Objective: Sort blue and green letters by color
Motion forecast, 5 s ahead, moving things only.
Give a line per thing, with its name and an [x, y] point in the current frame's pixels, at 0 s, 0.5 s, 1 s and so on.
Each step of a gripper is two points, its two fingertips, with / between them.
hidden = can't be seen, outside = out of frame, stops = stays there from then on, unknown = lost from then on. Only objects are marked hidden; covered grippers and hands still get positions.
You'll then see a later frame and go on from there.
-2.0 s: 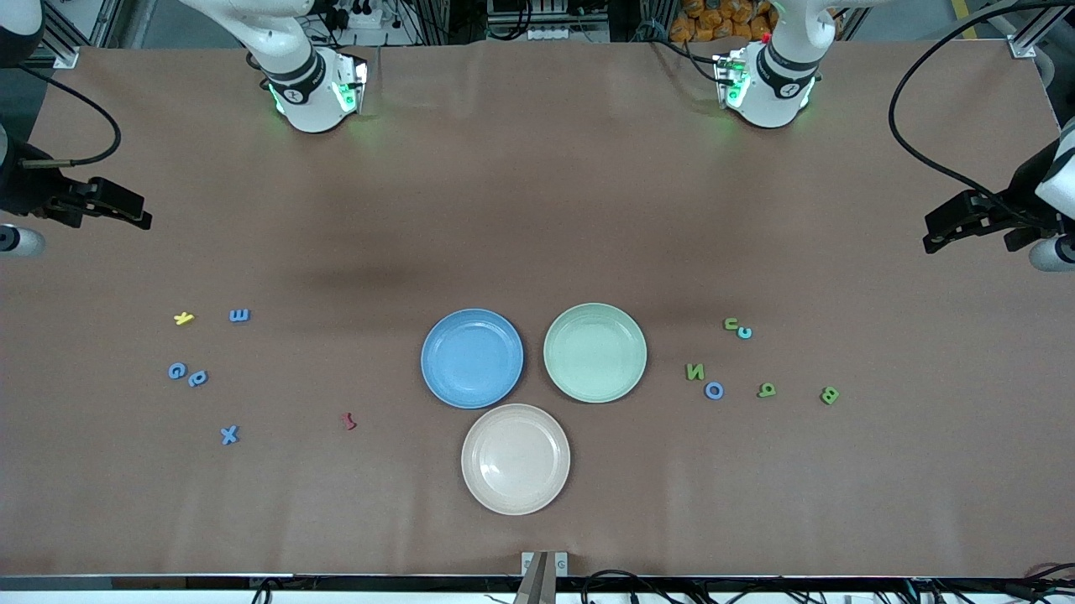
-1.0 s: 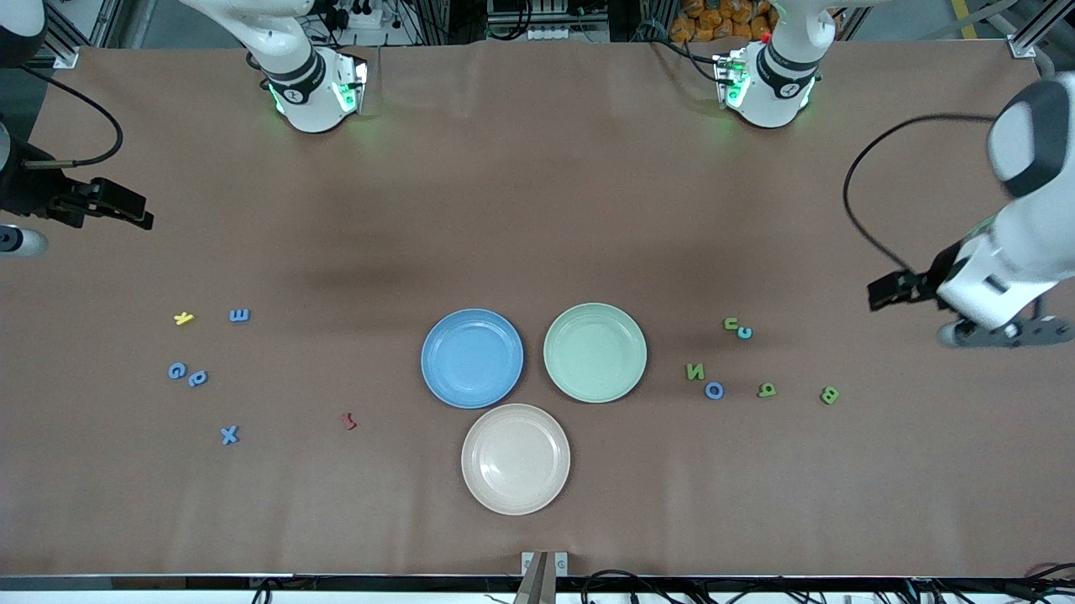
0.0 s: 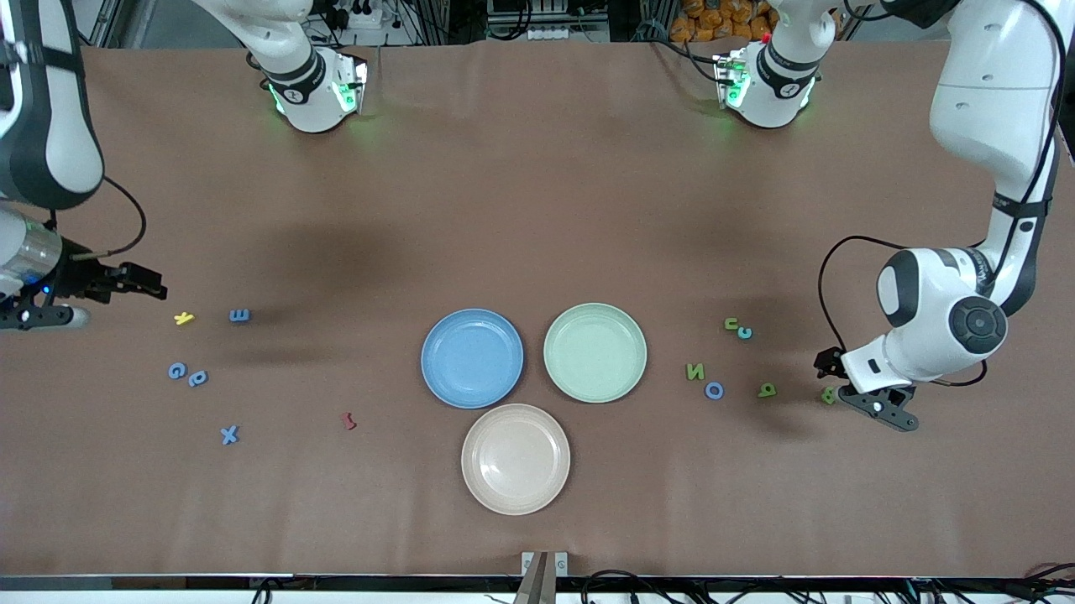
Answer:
blue letter G: [176, 371] [176, 371] [176, 371] [176, 371] [176, 371] [176, 371] [175, 371] [199, 373] [279, 375] [379, 365] [442, 358]
green letter B: [828, 396] [828, 396] [828, 396] [828, 396] [828, 396] hidden hidden hidden hidden hidden [595, 336]
robot's left gripper: [821, 376]/[867, 397] [820, 379]/[862, 401] [825, 382]/[857, 401] [827, 387]/[847, 399] [825, 388]/[845, 399] [824, 392]/[837, 400] [805, 395]/[818, 403] [730, 375]/[743, 382] [628, 342]/[642, 344] [595, 326]/[614, 328] [673, 359]/[721, 368]
robot's right gripper: [112, 296]/[164, 293] [119, 344]/[170, 335] [124, 374]/[171, 363] [143, 372]/[188, 361] [157, 372]/[200, 361] [167, 375]/[189, 369] [168, 376]/[185, 372] [183, 375]/[199, 372] [276, 377]/[290, 378] [378, 362]/[392, 369] [441, 352]/[453, 361]

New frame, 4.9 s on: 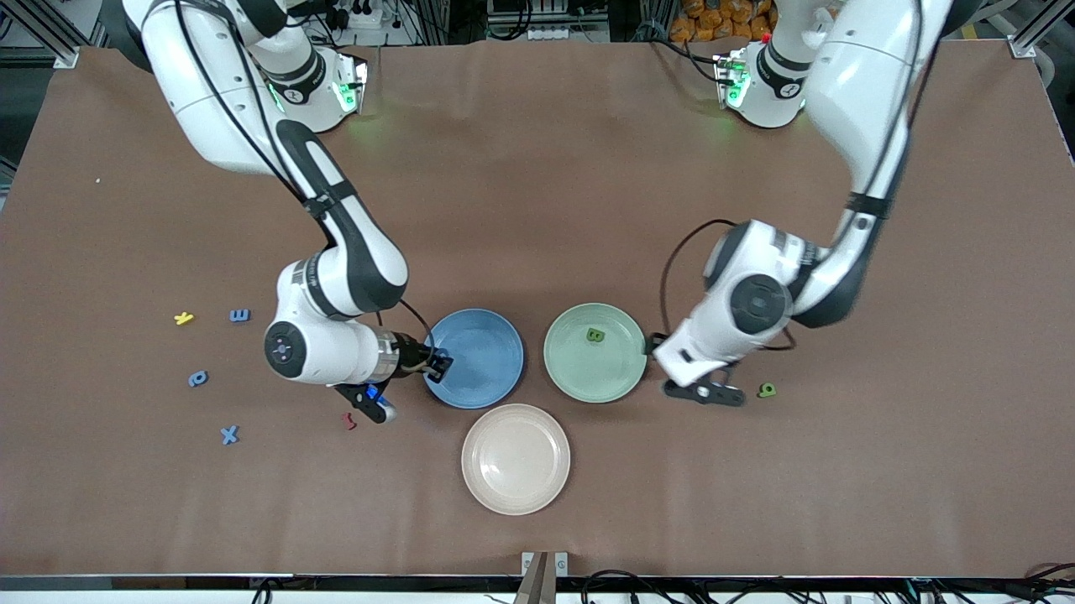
blue letter X: [230, 435] [230, 435] hidden hidden [230, 435] [230, 435] [230, 435] [230, 435] [260, 421] [330, 390] [414, 369]
robot's left gripper: [658, 357]/[705, 364] [759, 371]/[805, 376] [771, 378]/[814, 377] [763, 385]/[804, 382] [762, 391]/[798, 388] [754, 390]/[783, 388] stops
robot's right gripper: [437, 352]/[450, 361] [429, 347]/[458, 369] [331, 386]/[369, 399] [235, 408]/[282, 405] [192, 430]/[240, 421] [195, 439]/[243, 430] [207, 436]/[248, 429] [224, 436]/[239, 434] [254, 418]/[269, 417] [322, 382]/[336, 384] [406, 358]/[419, 365]

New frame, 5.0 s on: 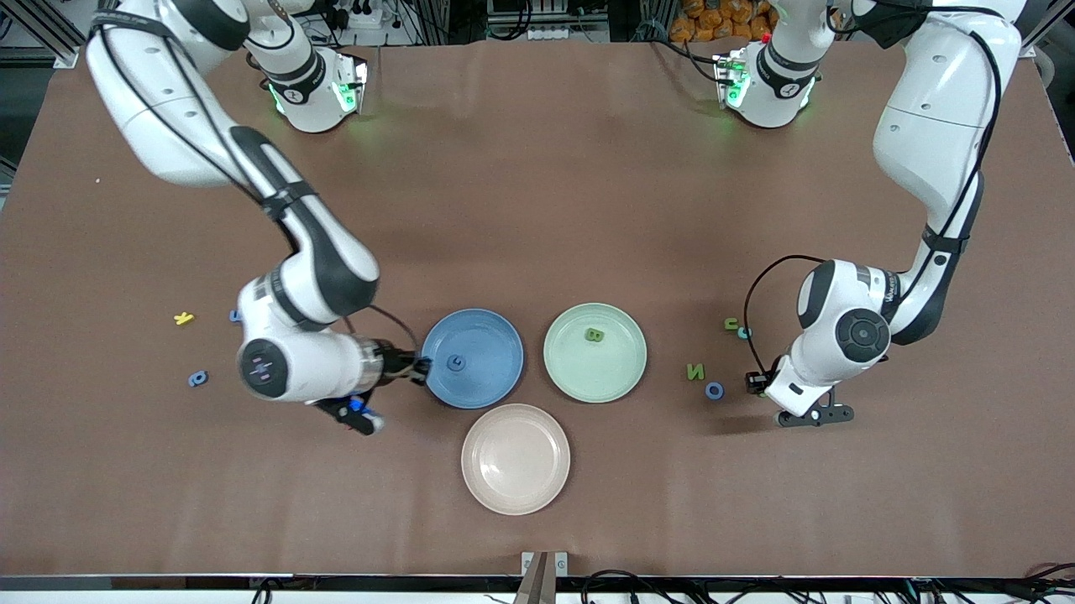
blue letter X: [420, 367] [470, 358] [480, 357] stops
robot's left gripper: [754, 390]/[780, 387] [755, 390]/[777, 388] [757, 391]/[770, 390] [753, 391]/[766, 390] [700, 378]/[714, 379] [583, 329]/[596, 329] [598, 349]/[641, 349] [677, 363]/[723, 366] [687, 354]/[732, 357] [682, 357]/[725, 356] [671, 360]/[714, 359]
robot's right gripper: [415, 356]/[428, 363] [467, 345]/[479, 352] [470, 347]/[485, 356] [386, 366]/[421, 388] [279, 378]/[320, 389] [213, 382]/[256, 384] [165, 383]/[211, 379] [154, 386]/[200, 380] [150, 391]/[197, 383] [155, 403]/[200, 391] [181, 392]/[223, 379]

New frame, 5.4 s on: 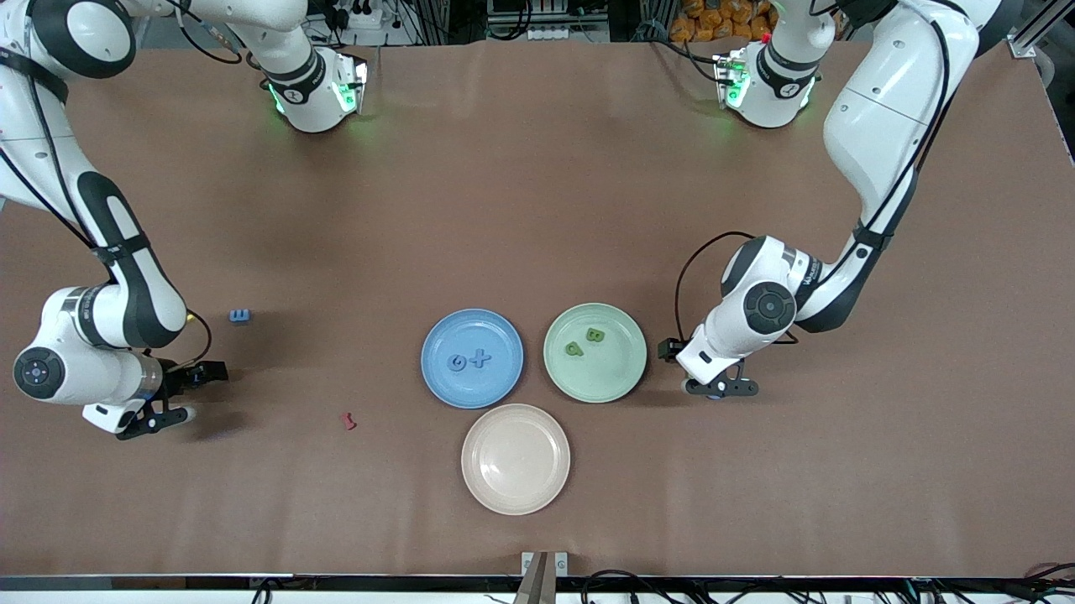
blue letter P: [198, 379] [198, 379] [198, 379] [198, 379] [198, 379] hidden hidden [271, 370] [350, 362] [418, 352] [454, 345]
robot's left gripper: [667, 358]/[708, 359] [674, 363]/[714, 365] [676, 366]/[711, 368] [688, 371]/[704, 372] [685, 377]/[701, 378] [672, 372]/[689, 374] [638, 350]/[655, 352] [582, 329]/[599, 331] [596, 355]/[622, 359] [666, 352]/[716, 357] [744, 311]/[792, 308]
robot's right gripper: [182, 389]/[223, 375] [181, 389]/[222, 375] [166, 389]/[209, 375] [173, 389]/[216, 376] [177, 387]/[218, 376] [193, 384]/[209, 380] [213, 376]/[230, 373] [262, 370]/[279, 370] [333, 358]/[349, 361] [414, 340]/[430, 346] [445, 337]/[460, 344]

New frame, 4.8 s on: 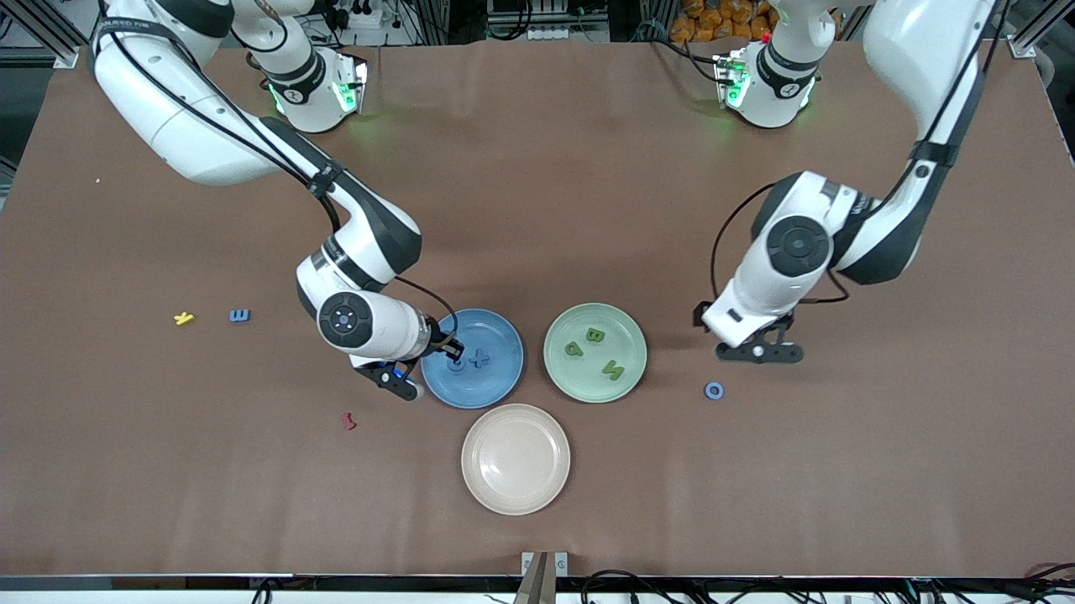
green letter U: hidden [731, 324] [731, 324] [731, 324] hidden hidden hidden hidden hidden hidden [573, 366]
robot's left gripper: [708, 329]/[758, 330] [742, 308]/[788, 303] [711, 305]/[751, 301] [712, 314]/[747, 311] [708, 322]/[741, 320] [710, 324]/[741, 322] [716, 325]/[735, 324] [720, 328]/[732, 327] [684, 347]/[698, 348] [608, 340]/[623, 342] [586, 349]/[632, 355]
robot's right gripper: [438, 336]/[453, 344] [439, 336]/[462, 349] [363, 355]/[402, 375] [222, 372]/[267, 378] [189, 352]/[234, 355] [192, 331]/[234, 332] [222, 322]/[263, 326] [228, 323]/[268, 326] [225, 320]/[265, 323] [222, 314]/[260, 317] [225, 314]/[258, 316]

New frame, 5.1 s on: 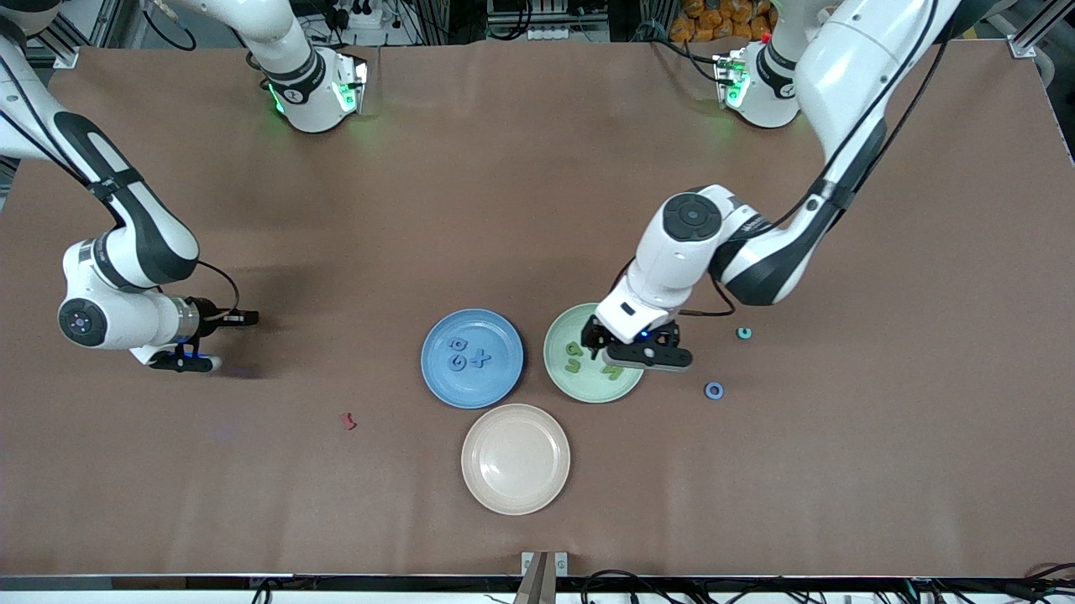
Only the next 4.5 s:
blue letter E: [239, 315] [239, 315] hidden hidden hidden [466, 345] stops
robot's left gripper: [596, 357]/[645, 361] [676, 336]/[736, 330] [803, 301]/[870, 291] [887, 274]/[955, 264] [893, 267]/[962, 256] [899, 252]/[971, 245] [897, 246]/[969, 238] [895, 243]/[966, 236] [891, 236]/[960, 229] [893, 228]/[965, 226]
robot's right gripper: [230, 314]/[256, 315] [239, 314]/[256, 314] [255, 328]/[273, 329] [319, 328]/[338, 331] [399, 324]/[416, 331] [466, 328]/[483, 337] [438, 341]/[471, 361] [355, 348]/[394, 366] [280, 350]/[326, 359] [210, 338]/[262, 340]

